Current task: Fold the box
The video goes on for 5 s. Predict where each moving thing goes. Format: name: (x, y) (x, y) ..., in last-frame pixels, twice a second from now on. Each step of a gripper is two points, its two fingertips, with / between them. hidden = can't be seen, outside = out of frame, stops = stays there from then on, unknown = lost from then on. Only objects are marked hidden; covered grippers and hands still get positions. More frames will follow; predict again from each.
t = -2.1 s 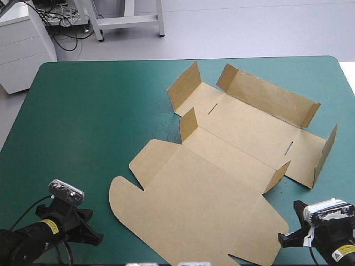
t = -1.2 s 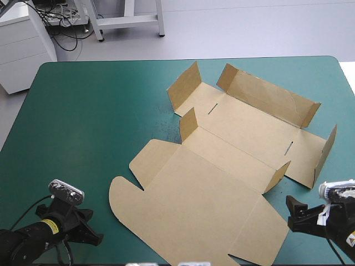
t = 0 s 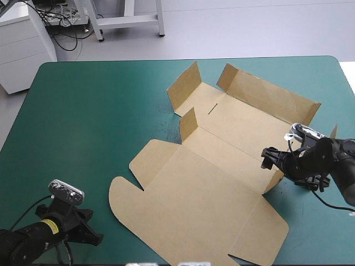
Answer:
brown cardboard box: (222, 170) (221, 170) (219, 170) (228, 162) (211, 159) (197, 161) (200, 165) stops
left gripper: (90, 211)/(93, 213) (90, 211)/(93, 213) (90, 211)/(93, 213) (90, 211)/(93, 213) (90, 211)/(93, 213) (90, 211)/(93, 213) (90, 211)/(93, 213) (90, 211)/(92, 213) (90, 211)/(92, 213) (81, 204)/(84, 206) (61, 186)/(64, 188)
right gripper: (265, 167)/(285, 171) (271, 174)/(284, 175) (272, 165)/(275, 165) (261, 126)/(264, 124) (229, 111)/(231, 108) (200, 110)/(200, 107) (199, 120)/(199, 115) (199, 123)/(200, 107) (217, 107)/(226, 90) (258, 108)/(275, 91) (289, 123)/(309, 107)

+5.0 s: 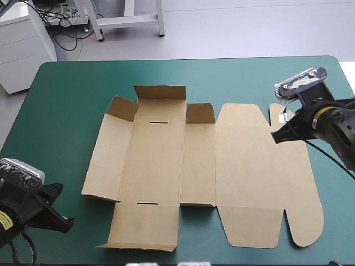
brown cardboard box: (200, 167) (200, 167) (200, 167) (200, 167) (200, 167) (200, 167) (200, 167) (200, 167) (199, 162) (197, 152) (196, 141)
left gripper: (60, 185)/(63, 187) (80, 158)/(82, 160) (96, 132)/(99, 135) (94, 129)/(105, 140) (80, 129)/(92, 139) (85, 141)/(98, 143) (96, 165)/(108, 163) (104, 175)/(116, 171) (111, 171)/(120, 165) (111, 153)/(117, 149) (112, 134)/(115, 132)
right gripper: (291, 124)/(311, 108) (305, 166)/(321, 152) (319, 206)/(332, 188) (316, 214)/(328, 194) stops

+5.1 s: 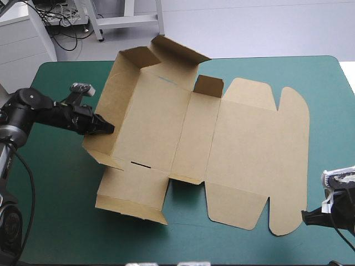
brown cardboard box: (195, 139) (203, 154) (210, 168) (199, 179) (191, 189) (190, 193) stops
left gripper: (112, 131)/(114, 129) (133, 121)/(135, 120) (153, 112)/(155, 112) (155, 123)/(156, 124) (157, 135)/(157, 138) (158, 143)/(158, 145) stops
right gripper: (316, 214)/(328, 193) (316, 208)/(328, 187) (316, 202)/(329, 182) (315, 198)/(327, 177) (318, 189)/(328, 165) (322, 158)/(328, 132) (298, 122)/(302, 103) (275, 107)/(275, 88) (266, 111)/(269, 95) (265, 128)/(265, 112) (264, 146)/(262, 129)

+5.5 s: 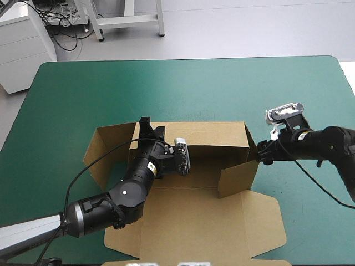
brown cardboard box: (189, 194) (189, 193) (189, 192) (188, 192) (188, 192) (189, 192) (192, 192) (194, 192) (194, 192) (196, 190) (198, 187)
left gripper: (159, 144)/(159, 146) (161, 142)/(161, 144) (162, 141)/(162, 143) (162, 141)/(162, 143) (164, 138)/(163, 148) (169, 133)/(168, 165) (170, 143)/(172, 178) (151, 137)/(159, 169) (104, 108)/(123, 131) (67, 105)/(91, 120) (49, 120)/(73, 130)
right gripper: (263, 163)/(258, 146) (259, 174)/(253, 159) (247, 176)/(237, 160) (234, 173)/(230, 158) (235, 159)/(239, 152) (236, 156)/(239, 152) (237, 155)/(240, 152) (237, 155)/(241, 152) (237, 155)/(241, 152) (241, 151)/(245, 148) (242, 138)/(246, 136)

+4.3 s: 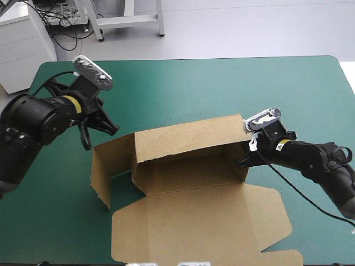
brown cardboard box: (195, 192) (198, 188) (198, 186) (198, 184) (198, 185) (198, 185) (201, 184) (212, 181) (230, 164) (239, 154) (236, 155)
left gripper: (79, 93)/(104, 111) (53, 119)/(77, 129) (45, 120)/(69, 130) (40, 121)/(64, 131) (40, 122)/(64, 131) (38, 124)/(62, 134) (36, 127)/(61, 136) (36, 128)/(61, 137) (31, 127)/(56, 135) (61, 125)/(73, 130) (108, 128)/(113, 130)
right gripper: (237, 155)/(241, 152) (245, 145)/(249, 143) (237, 129)/(242, 128) (231, 119)/(243, 117) (231, 118)/(253, 113) (226, 124)/(248, 120) (228, 129)/(245, 125) (236, 121)/(242, 120) (268, 100)/(273, 99) (297, 91)/(302, 89) (294, 91)/(299, 90)

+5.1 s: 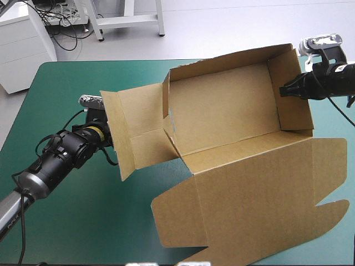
brown cardboard box: (236, 155) (239, 152) (243, 149) (247, 146) (235, 140) (222, 134) (210, 131) (198, 135) (192, 141) (186, 157) (188, 173)
left gripper: (115, 128)/(118, 130) (134, 125)/(137, 128) (154, 123)/(155, 126) (174, 120)/(174, 125) (163, 105)/(170, 110) (153, 91)/(167, 95) (143, 81)/(160, 86) (133, 77)/(149, 84) (132, 80)/(139, 82) (132, 95)/(136, 97) (135, 114)/(139, 115)
right gripper: (293, 91)/(298, 90) (292, 88)/(297, 87) (290, 85)/(295, 84) (289, 82)/(294, 81) (280, 79)/(285, 78) (271, 75)/(276, 75) (261, 74)/(266, 74) (248, 77)/(253, 77) (243, 83)/(248, 82) (238, 97)/(243, 97) (236, 114)/(241, 114)

